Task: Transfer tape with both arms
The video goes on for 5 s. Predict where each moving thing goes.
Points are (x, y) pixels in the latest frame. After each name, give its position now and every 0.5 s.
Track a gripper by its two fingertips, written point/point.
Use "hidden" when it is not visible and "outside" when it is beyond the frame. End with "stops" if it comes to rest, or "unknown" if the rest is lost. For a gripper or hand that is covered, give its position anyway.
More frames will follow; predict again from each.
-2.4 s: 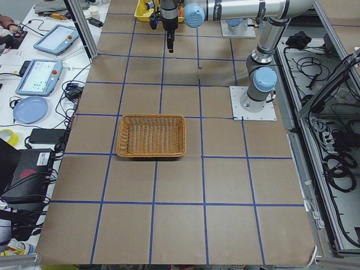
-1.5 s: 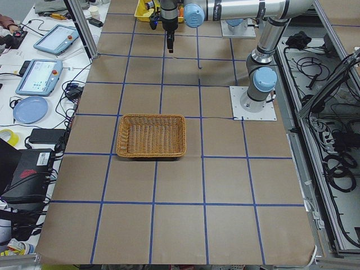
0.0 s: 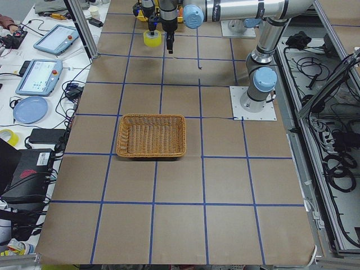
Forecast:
yellow tape roll: (152, 38) (148, 47) (143, 55) stops
left gripper: (152, 37)/(152, 35) (148, 46)/(148, 43) (143, 54)/(143, 51) (144, 45)/(143, 42) (144, 37)/(143, 33) outside outside outside outside outside outside
right gripper: (170, 54)/(170, 50) (170, 54)/(170, 50) (170, 55)/(170, 51) (170, 54)/(169, 50) (168, 54)/(168, 50) (155, 51)/(155, 47) (144, 51)/(145, 47) (140, 55)/(140, 52) (140, 59)/(140, 55) (142, 64)/(141, 59) (143, 63)/(142, 59)

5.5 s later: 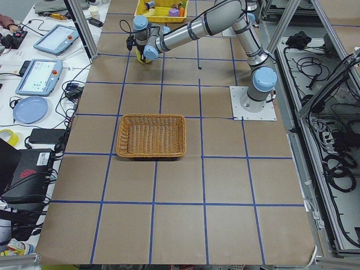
yellow tape roll: (145, 55) (143, 61) (147, 82) (155, 113) (156, 123) (157, 132) (157, 137) stops
right gripper: (143, 62)/(143, 60) (143, 69)/(142, 66) (147, 91)/(147, 88) (155, 123)/(154, 119) (152, 132)/(152, 127) (148, 138)/(149, 133) (148, 130)/(149, 125) (155, 99)/(155, 95) (161, 68)/(161, 64) (165, 59)/(164, 55) (167, 55)/(166, 51)

